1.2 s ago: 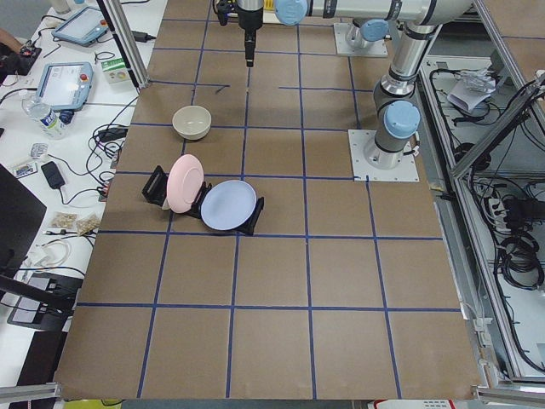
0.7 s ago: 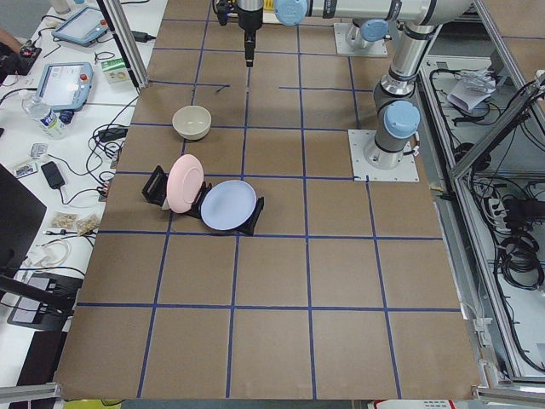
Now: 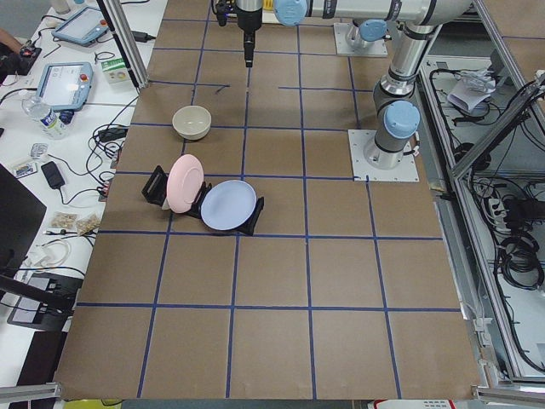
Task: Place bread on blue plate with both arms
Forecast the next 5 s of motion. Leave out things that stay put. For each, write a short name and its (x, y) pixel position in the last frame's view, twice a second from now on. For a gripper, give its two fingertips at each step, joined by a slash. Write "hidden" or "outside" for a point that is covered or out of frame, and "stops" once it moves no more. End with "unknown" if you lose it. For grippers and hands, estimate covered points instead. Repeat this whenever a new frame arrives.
blue plate: (228, 204) (228, 204) (228, 204) (228, 204) (228, 204) (228, 204) (228, 204) (228, 204) (228, 202) (229, 198) (231, 179)
right gripper: (249, 67)/(249, 65) (249, 67)/(249, 65) (248, 76)/(249, 73) (246, 102)/(249, 98) (244, 129)/(249, 123) (242, 164)/(248, 158) (240, 212)/(247, 208) (241, 236)/(247, 231) (239, 231)/(243, 227) (241, 224)/(244, 220) (244, 203)/(246, 200)

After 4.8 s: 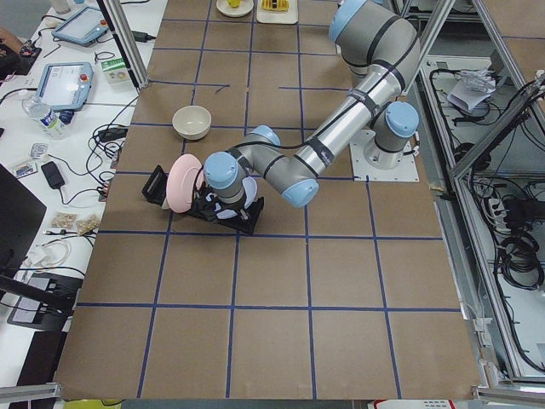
blue plate: (230, 194) (234, 149) (238, 107) (242, 96) (247, 86) (249, 82) stops
yellow ridged bread: (274, 4) (274, 4) (274, 4) hidden hidden hidden hidden hidden (250, 73) (249, 76) (248, 80)
right gripper: (244, 219)/(246, 216) (244, 174)/(247, 171) (244, 131)/(247, 128) (250, 118)/(252, 115) (256, 105)/(258, 102) (255, 91)/(257, 87) (251, 76)/(252, 72) (255, 64)/(256, 60) (263, 53)/(264, 50) (265, 55)/(265, 52) (263, 61)/(263, 59)
left gripper: (274, 8)/(274, 2) (273, 7)/(273, 2) (272, 7)/(272, 2) outside outside outside outside outside (248, 77)/(248, 72) (246, 77)/(246, 72) (243, 76)/(244, 70)

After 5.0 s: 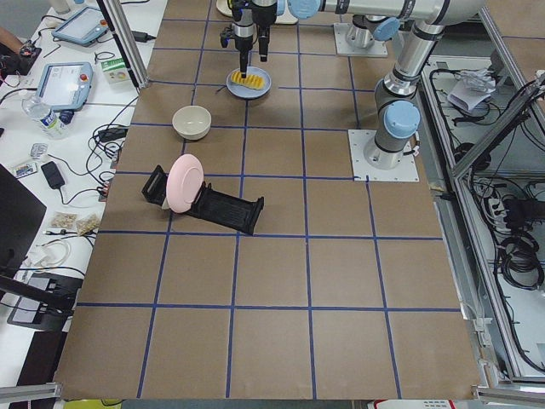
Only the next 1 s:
left gripper: (244, 78)/(244, 72) (240, 49)/(241, 44) (238, 21)/(238, 17)

